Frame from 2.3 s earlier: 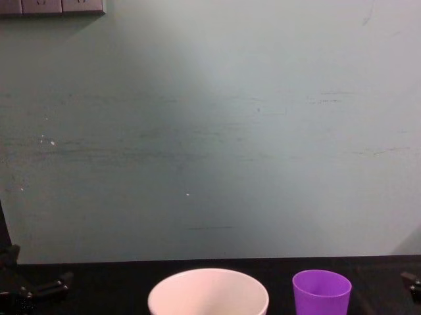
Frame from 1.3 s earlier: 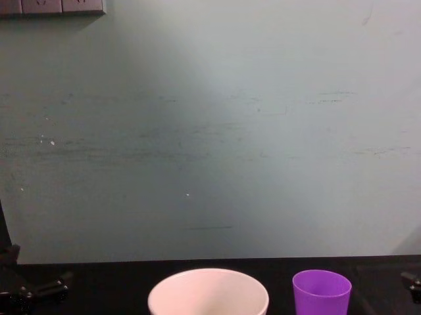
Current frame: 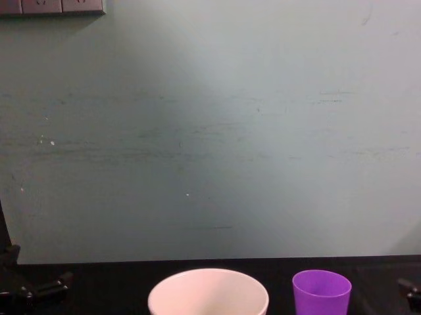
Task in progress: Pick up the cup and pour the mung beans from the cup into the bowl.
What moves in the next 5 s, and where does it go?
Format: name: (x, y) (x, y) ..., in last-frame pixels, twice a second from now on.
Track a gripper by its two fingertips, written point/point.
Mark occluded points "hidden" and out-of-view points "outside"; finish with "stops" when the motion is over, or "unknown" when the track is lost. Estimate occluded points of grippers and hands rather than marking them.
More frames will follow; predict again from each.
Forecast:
purple plastic cup: (321, 310) (321, 310) (321, 310) (320, 309) (319, 308) (319, 305) (326, 277) (336, 239) stops
robot's right gripper: (401, 286)/outside outside/(400, 293) outside/(350, 297) (287, 311)/(331, 290) (284, 306)/(328, 286) (287, 301)/(321, 286) (296, 260)/(329, 247) (303, 225)/(337, 214) stops

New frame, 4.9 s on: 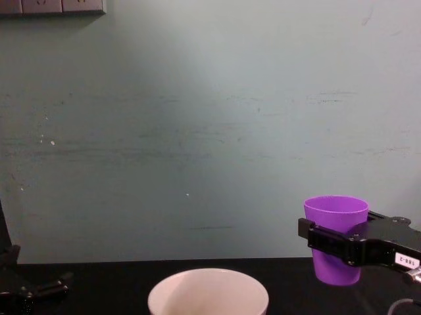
purple plastic cup: (336, 240) (336, 240) (336, 240) (336, 240) (336, 240) (336, 239) (334, 238) (326, 237) (294, 233) (261, 230) (247, 238)
robot's right gripper: (303, 225)/(337, 213) (303, 225)/(337, 213) (303, 225)/(337, 213) (303, 225)/(337, 213) (303, 225)/(337, 213) (303, 225)/(337, 213) (303, 225)/(337, 213) (295, 227)/(329, 209) (257, 235)/(284, 200) (233, 251)/(249, 205) (230, 263)/(234, 214)

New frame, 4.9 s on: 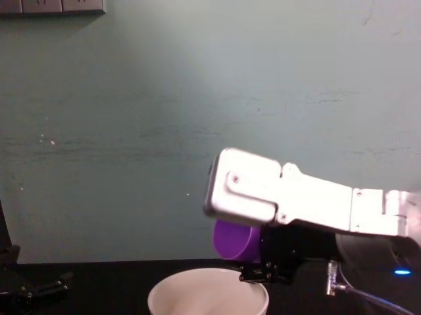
purple plastic cup: (248, 236) (241, 243) (237, 245) (239, 243) (239, 242) (236, 246) (236, 248) (235, 248) (232, 246) (236, 232) (266, 182)
mung beans: hidden hidden hidden hidden hidden hidden (227, 269) (222, 276) (216, 286) hidden hidden
robot's right gripper: (231, 263)/(236, 213) (231, 272)/(225, 223) (229, 274)/(217, 227) (232, 271)/(219, 224) (232, 270)/(219, 223) (228, 277)/(214, 230) (228, 278)/(214, 231) (230, 277)/(211, 233) (232, 275)/(206, 236) (233, 269)/(203, 235) (241, 193)/(258, 149)

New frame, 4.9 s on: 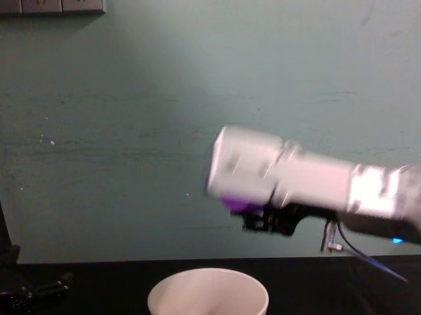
purple plastic cup: (250, 190) (317, 172) (335, 236) (334, 267) (335, 270) (334, 279) (332, 291) (330, 309) (330, 308) (332, 312) (333, 313)
robot's right gripper: (235, 214)/(242, 166) (292, 154)/(329, 145) (303, 226)/(339, 219) (302, 251)/(338, 241) (301, 250)/(336, 240) (299, 235)/(331, 225) (301, 285)/(333, 273) (299, 300)/(331, 288) (299, 297)/(331, 285) (294, 298)/(338, 282) (293, 270)/(338, 255)

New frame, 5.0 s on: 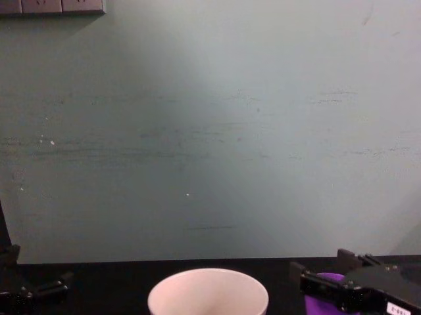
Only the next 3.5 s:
robot's right gripper: (293, 270)/(338, 255) (305, 242)/(351, 229) (359, 221)/(405, 209) (383, 263)/outside (377, 285)/outside stops

